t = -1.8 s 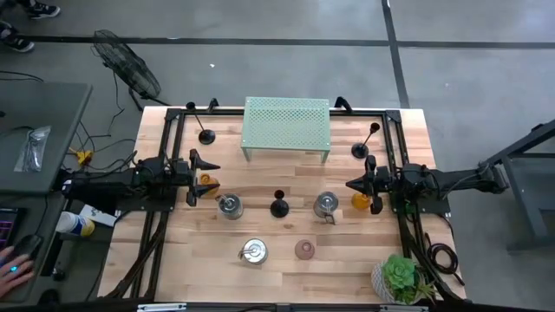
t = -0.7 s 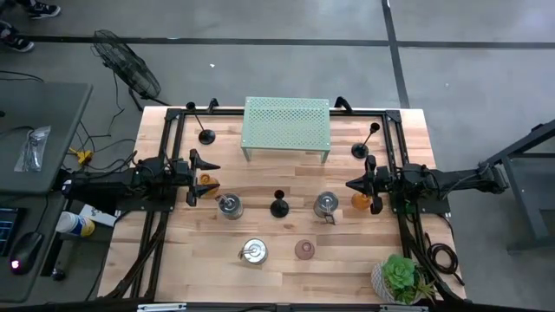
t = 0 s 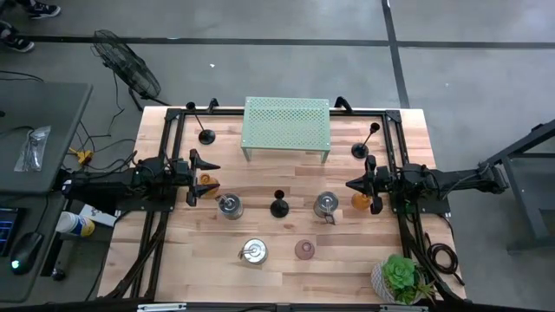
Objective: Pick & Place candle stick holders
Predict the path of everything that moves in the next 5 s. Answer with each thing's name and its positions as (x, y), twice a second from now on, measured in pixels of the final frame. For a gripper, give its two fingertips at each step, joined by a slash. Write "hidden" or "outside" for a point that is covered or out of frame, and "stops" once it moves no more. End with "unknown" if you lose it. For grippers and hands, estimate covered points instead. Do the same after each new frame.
robot's left gripper: (221, 169)/(220, 185) (221, 169)/(220, 185) (221, 169)/(220, 185) (220, 167)/(221, 182) (207, 140)/(215, 153) (187, 130)/(201, 138) (186, 128)/(200, 134) (187, 120)/(202, 124) (191, 111)/(205, 114) (197, 111)/(205, 113) (200, 112)/(202, 112)

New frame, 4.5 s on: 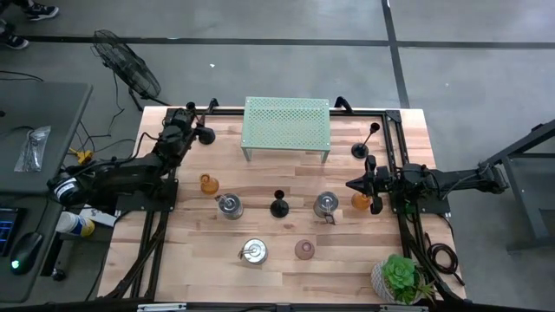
tall black candlestick holder: (200, 124) (202, 121) (204, 117) (210, 102) (222, 82) (247, 83) (256, 83) stops
robot's left gripper: (197, 111)/(205, 113) (200, 112)/(202, 112) (202, 111)/(202, 111) (214, 88)/(214, 88) (224, 68)/(225, 68) (253, 71)/(253, 71) (263, 73)/(263, 73) stops

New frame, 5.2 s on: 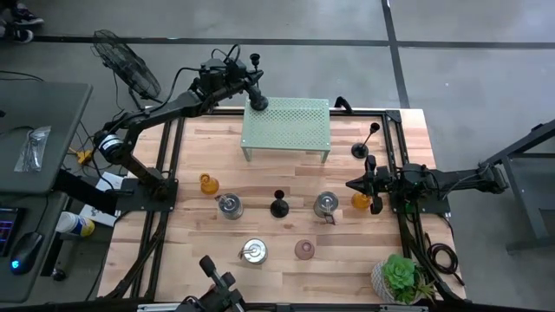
robot's left gripper: (262, 71)/(262, 71) (262, 72)/(263, 72) (262, 73)/(263, 73) (262, 73)/(263, 73) (263, 73)/(263, 74) (262, 74)/(264, 76) (260, 72)/(265, 77) (256, 73)/(261, 78) (245, 75)/(250, 81) (244, 110)/(245, 117) (245, 137)/(244, 144)

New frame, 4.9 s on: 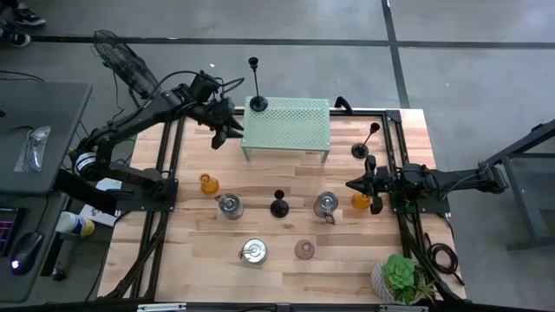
robot's left gripper: (244, 131)/(244, 137) (251, 157)/(248, 165) (255, 178)/(247, 189) (267, 187)/(259, 202) (281, 189)/(275, 204) (284, 197)/(278, 213) (285, 196)/(281, 208) (289, 195)/(286, 207) (286, 201)/(284, 208) (285, 203)/(284, 205) (286, 202)/(286, 202)

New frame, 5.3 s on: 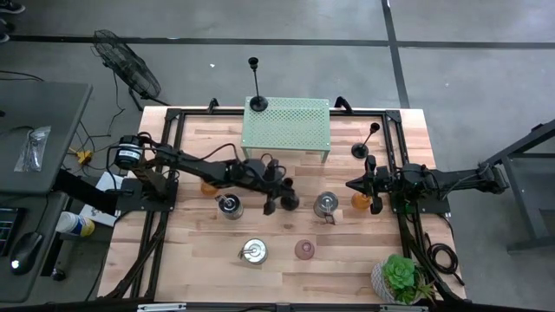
short black candlestick holder: (290, 196) (297, 166) (289, 128) (286, 117) (283, 105) (282, 98) (285, 96) (288, 95) (283, 95) stops
robot's left gripper: (295, 191)/(295, 192) (304, 160)/(304, 160) (295, 117)/(296, 117) (288, 93)/(289, 93) (290, 90)/(290, 90) (284, 88)/(285, 88) (282, 87)/(282, 87) (292, 86)/(292, 86) (284, 87)/(285, 87) stops

